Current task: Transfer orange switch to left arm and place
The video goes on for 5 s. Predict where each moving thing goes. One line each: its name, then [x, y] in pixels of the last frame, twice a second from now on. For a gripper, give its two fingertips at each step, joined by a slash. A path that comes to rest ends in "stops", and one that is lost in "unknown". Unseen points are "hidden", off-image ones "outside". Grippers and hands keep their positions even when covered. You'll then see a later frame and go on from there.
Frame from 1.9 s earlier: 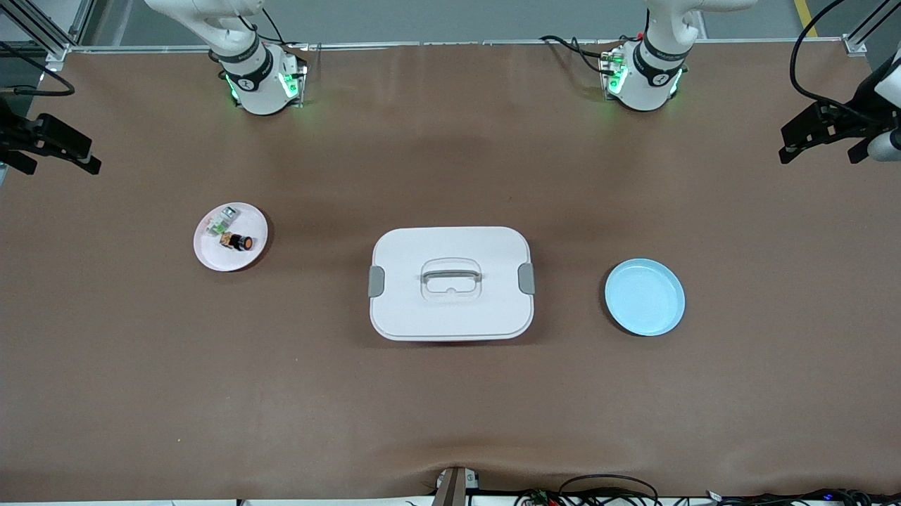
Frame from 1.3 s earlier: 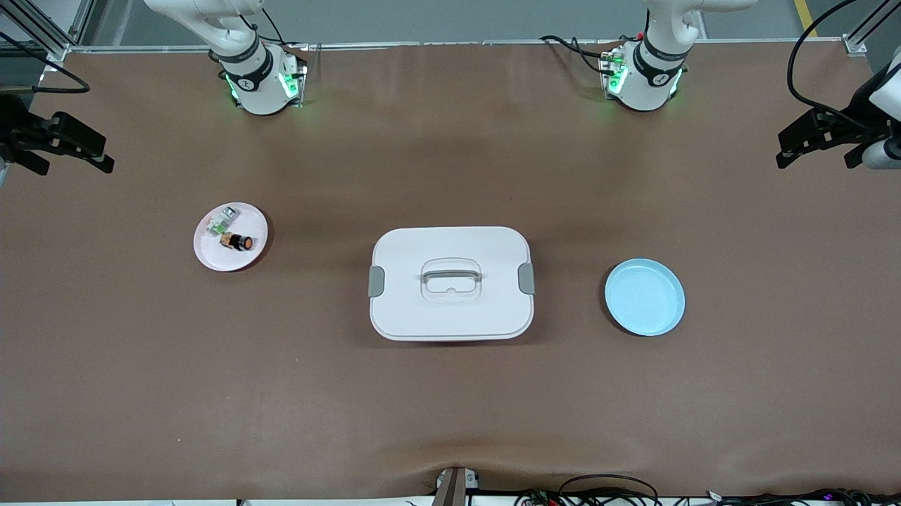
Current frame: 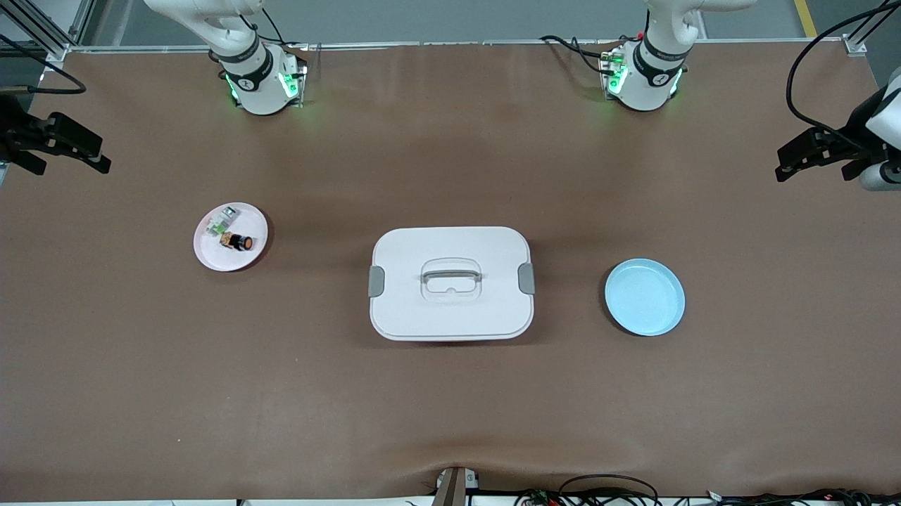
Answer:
robot's left gripper: [780, 177]/[841, 176] [780, 180]/[841, 179] [780, 182]/[841, 181] [780, 182]/[841, 181] [779, 182]/[840, 181] [779, 182]/[839, 181] [778, 186]/[838, 185] [776, 187]/[836, 186] [771, 196]/[831, 195] stops
robot's right gripper: [46, 169]/[106, 168] [46, 169]/[106, 168] [46, 171]/[106, 170] [88, 205]/[140, 205] [150, 216]/[190, 221] [191, 213]/[224, 219] [206, 233]/[237, 240] [212, 237]/[243, 244] [218, 236]/[248, 242] stops

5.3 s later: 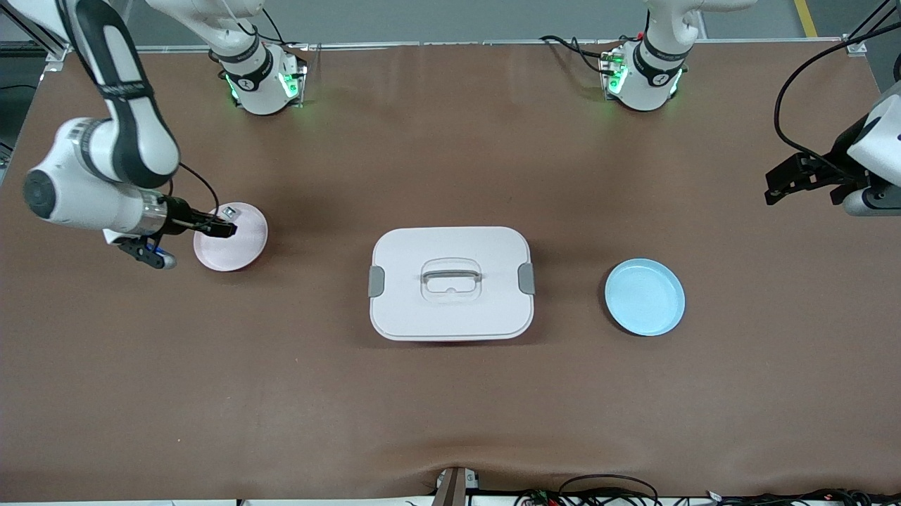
orange and black switch: [224, 226] [270, 207] [365, 192] [444, 199] [492, 202] [508, 202] [523, 202] [533, 203] [535, 203] [549, 208] [602, 226]
robot's left gripper: [770, 200]/[829, 200] [770, 200]/[830, 200] [741, 201]/[798, 204] [699, 197]/[746, 205] [642, 191]/[687, 205] [583, 185]/[626, 200] [546, 192]/[586, 203] [538, 205]/[573, 214] [526, 216]/[552, 222] [528, 217]/[542, 221] [580, 246]/[596, 249]
robot's right gripper: [211, 218]/[233, 228] [248, 200]/[266, 221] [367, 182]/[382, 212] [460, 194]/[469, 230] [514, 196]/[520, 234] [541, 196]/[546, 234] [545, 196]/[549, 235] [547, 195]/[551, 234] [551, 196]/[553, 235] [552, 196]/[555, 236] [538, 193]/[543, 245]

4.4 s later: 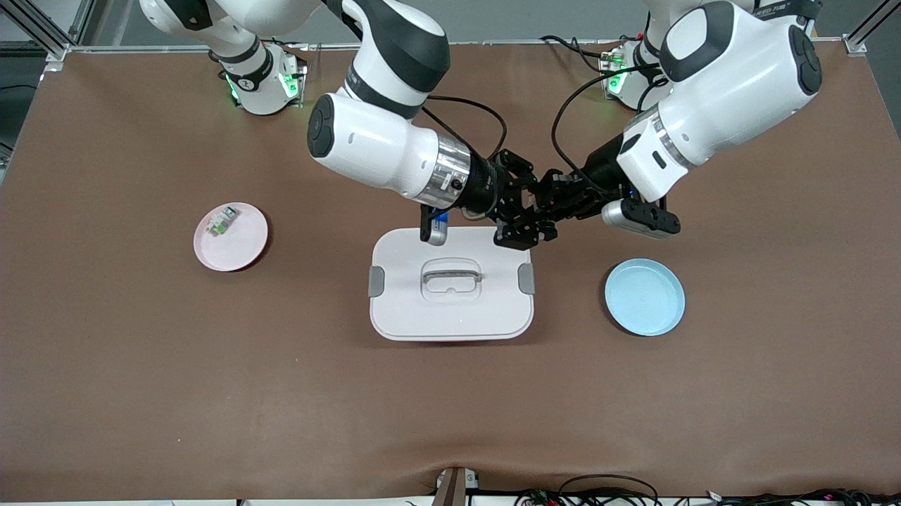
orange and black switch: [536, 204] [589, 222] [642, 240] [695, 257] [703, 261] [707, 262] [707, 264] [698, 272] [680, 279] [658, 281] [644, 289]
robot's left gripper: [527, 217]/[542, 220] [565, 239]/[581, 242] [637, 258]/[655, 261] [688, 251]/[705, 259] [696, 254]/[711, 265] [703, 251]/[715, 264] [709, 255]/[719, 268] [699, 264]/[707, 277] [680, 273]/[687, 286] [654, 280]/[658, 293] [645, 285]/[647, 298]
robot's right gripper: [552, 196]/[555, 235] [546, 191]/[549, 244] [471, 183]/[493, 229] [350, 186]/[386, 219] [233, 210]/[276, 230] [151, 221]/[203, 228] [96, 216]/[149, 221] [88, 228]/[140, 234] [64, 200]/[118, 212] [66, 196]/[120, 207] [50, 200]/[108, 201]

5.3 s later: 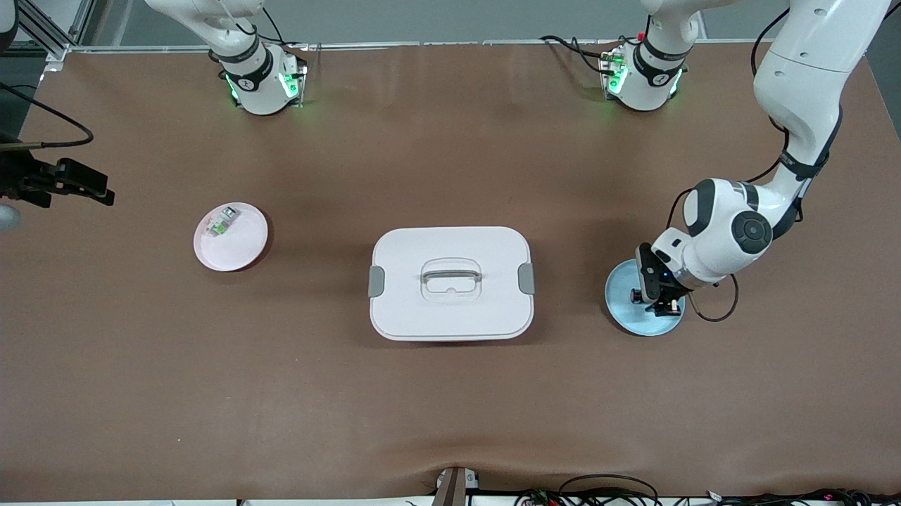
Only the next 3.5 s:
robot's left gripper: [645, 287]/[649, 308] [661, 294]/[675, 332] [675, 294]/[710, 328] [708, 292]/[759, 310] [725, 281]/[780, 284] [769, 246]/[828, 247] [792, 188]/[856, 185] [779, 162]/[839, 161]
robot's right gripper: [51, 201]/[109, 200] [34, 194]/[95, 191] stops

